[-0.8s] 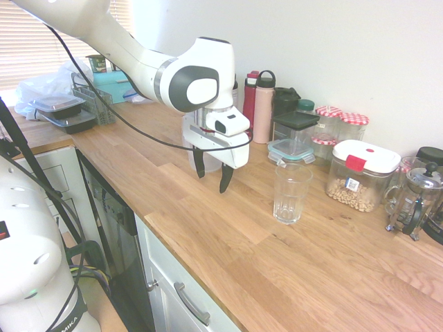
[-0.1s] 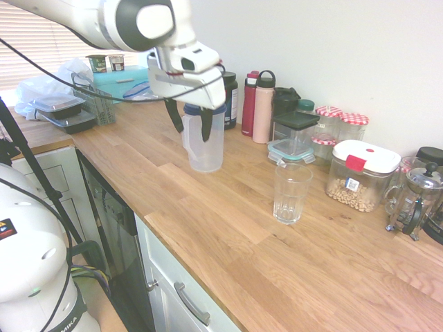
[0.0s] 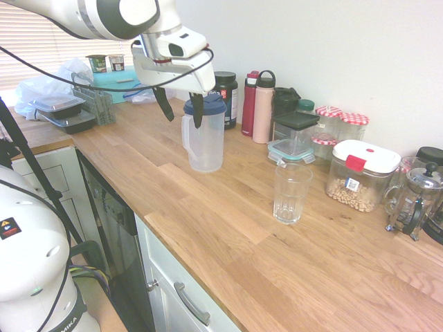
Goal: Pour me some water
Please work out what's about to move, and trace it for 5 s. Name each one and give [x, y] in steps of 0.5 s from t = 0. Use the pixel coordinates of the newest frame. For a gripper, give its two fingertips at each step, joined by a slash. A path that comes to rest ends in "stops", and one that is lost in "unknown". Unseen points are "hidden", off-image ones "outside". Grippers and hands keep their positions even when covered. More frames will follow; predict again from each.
clear plastic pitcher with blue lid: [205, 133] [205, 133] [205, 133] [206, 133] [206, 132] [205, 130] [192, 117] [190, 118] [232, 152] [297, 186] [323, 191]
gripper: [199, 123]/[174, 118] [195, 123]/[171, 120] [203, 127]/[181, 124] [204, 130]/[186, 127] [201, 131]/[189, 129] [195, 130]/[192, 129] [180, 112]/[178, 112] [169, 111]/[166, 111] [218, 144]/[214, 143] [290, 186]/[282, 185] [343, 151]/[336, 151]

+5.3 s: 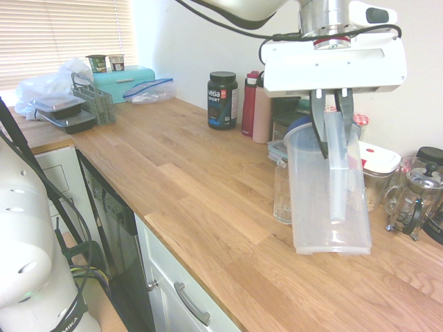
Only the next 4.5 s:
clear plastic pitcher with blue lid: [327, 186] [316, 183] [310, 188] [311, 188] [296, 163] [233, 150] [215, 118] [202, 122] [200, 131] [204, 134]
gripper: [337, 148]/[331, 148] [323, 144]/[318, 144] [319, 149]/[314, 149] [321, 149]/[316, 150] [305, 130]/[299, 130] [238, 132]/[232, 131] [205, 107]/[202, 106] [184, 118]/[182, 118] [186, 128]/[184, 128] [190, 132]/[188, 131]

